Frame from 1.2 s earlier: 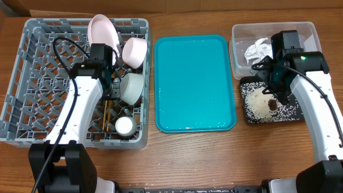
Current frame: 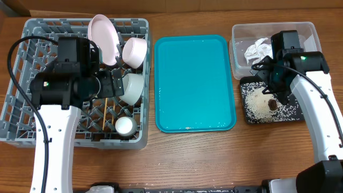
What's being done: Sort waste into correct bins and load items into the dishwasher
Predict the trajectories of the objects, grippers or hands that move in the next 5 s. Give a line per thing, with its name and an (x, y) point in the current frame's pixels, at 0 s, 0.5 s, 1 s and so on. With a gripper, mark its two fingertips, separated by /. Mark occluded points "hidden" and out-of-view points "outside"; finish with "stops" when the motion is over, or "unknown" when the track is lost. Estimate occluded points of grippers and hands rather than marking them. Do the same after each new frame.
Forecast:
robot's left gripper: (89, 88)/(120, 84) (90, 88)/(121, 83) (91, 88)/(121, 83) (91, 88)/(121, 83) (91, 88)/(121, 83) (91, 88)/(121, 83) (91, 88)/(121, 83) (86, 77)/(118, 73) (91, 98)/(122, 99) (100, 112)/(128, 114) (100, 113)/(129, 114)
robot's right gripper: (259, 75)/(280, 95) (260, 71)/(282, 93) (270, 69)/(301, 76) (246, 106)/(275, 101) (241, 112)/(268, 106) stops

